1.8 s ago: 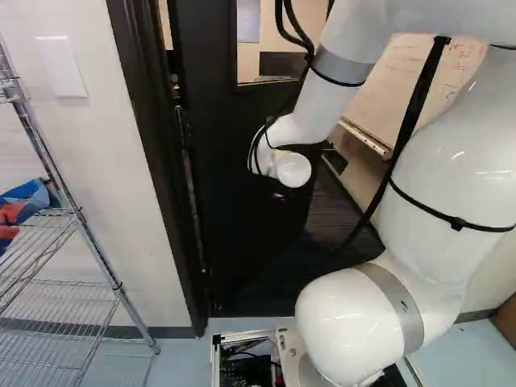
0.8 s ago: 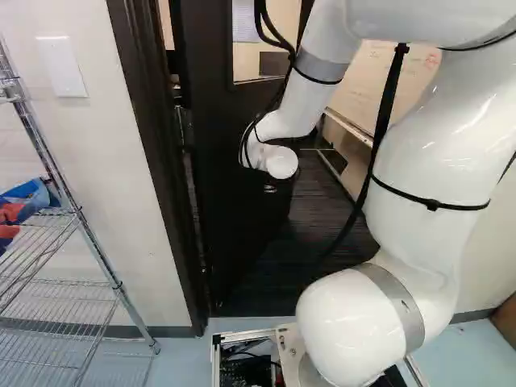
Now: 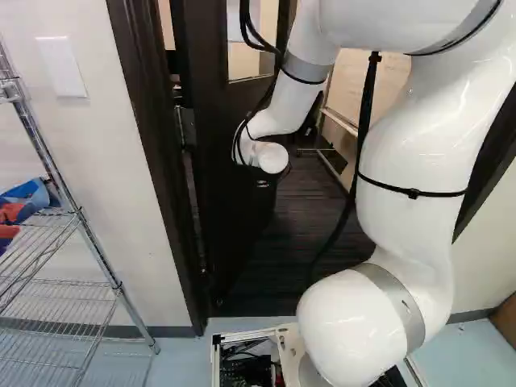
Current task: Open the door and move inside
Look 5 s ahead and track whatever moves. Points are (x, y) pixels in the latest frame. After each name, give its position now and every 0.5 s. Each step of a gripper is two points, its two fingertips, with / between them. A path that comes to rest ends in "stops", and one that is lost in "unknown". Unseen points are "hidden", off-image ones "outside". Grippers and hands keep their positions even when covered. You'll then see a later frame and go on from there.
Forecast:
dark door with window: (230, 128) (223, 127) (216, 125) (208, 124) (201, 123) (194, 123) (188, 123) stops
robot's right gripper: (244, 146)/(273, 151) (237, 145)/(266, 149) (230, 143)/(259, 146) (223, 142)/(251, 143) (216, 140)/(244, 141) (210, 140)/(237, 139) (217, 139)/(244, 139) (227, 139)/(254, 139) (238, 140)/(265, 141) (246, 143)/(273, 142) (252, 146)/(280, 144)

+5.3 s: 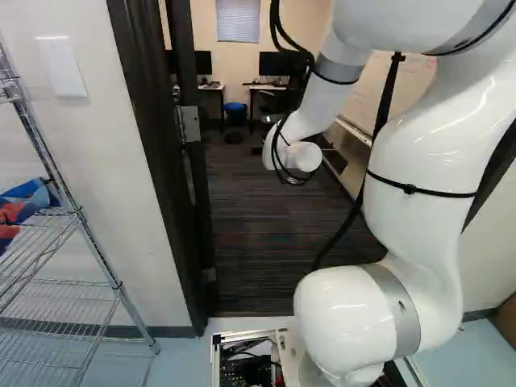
dark door with window: (187, 123) (187, 123) (187, 123) (187, 123) (187, 123) (187, 123) (187, 123) (187, 123) (187, 123) (181, 126) (160, 135)
robot's right gripper: (256, 148)/(285, 145) (268, 150)/(297, 148) (279, 152)/(309, 150) (280, 152)/(310, 151) (277, 155)/(308, 154) (272, 162)/(304, 161) (268, 171)/(302, 169) (267, 175)/(302, 173) stops

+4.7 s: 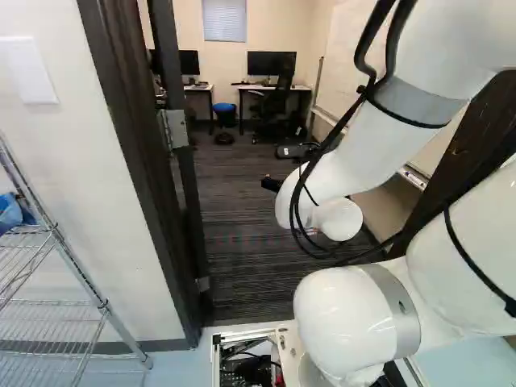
dark door with window: (175, 129) (150, 139) (127, 151) (114, 158) (101, 166) (88, 176) (76, 187) (69, 198) (61, 209) (56, 223) (52, 237)

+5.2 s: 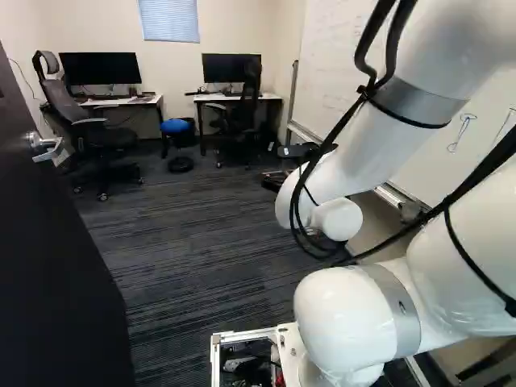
dark door with window: (50, 243) (51, 241) (52, 240) (53, 247) (53, 269) (53, 291) (48, 314) (39, 339) (22, 366) (7, 381) hidden

